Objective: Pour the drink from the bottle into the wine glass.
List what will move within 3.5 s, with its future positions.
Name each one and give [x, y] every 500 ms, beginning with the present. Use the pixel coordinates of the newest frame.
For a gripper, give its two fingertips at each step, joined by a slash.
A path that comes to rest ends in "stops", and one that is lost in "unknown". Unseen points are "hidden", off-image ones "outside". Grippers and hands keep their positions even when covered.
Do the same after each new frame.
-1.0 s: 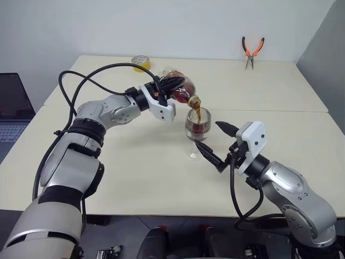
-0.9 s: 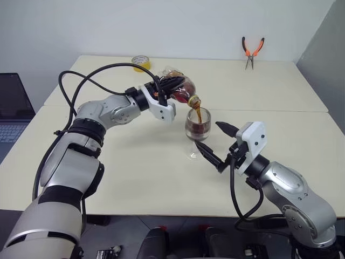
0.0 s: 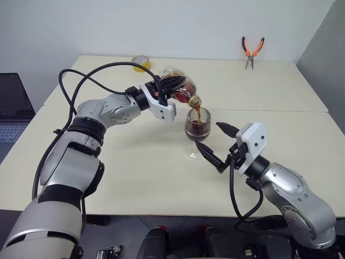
clear bottle of dark drink with red label: [180, 87] [179, 89] [168, 91] [130, 97] [119, 108] [120, 115] [121, 115] [124, 116]
left gripper: [186, 78]/[176, 94] [185, 80]/[174, 93] [171, 96]/[158, 84] [139, 99]/[121, 97] [128, 111]/[109, 110] [129, 114]/[109, 114] [133, 115]/[105, 115] [129, 143]/[98, 143]
right gripper: [195, 141]/[216, 123] [194, 141]/[215, 123] [194, 143]/[215, 124] [193, 152]/[211, 127] [189, 162]/[205, 135] [190, 168]/[204, 142] [189, 166]/[204, 139] [211, 151]/[231, 137]

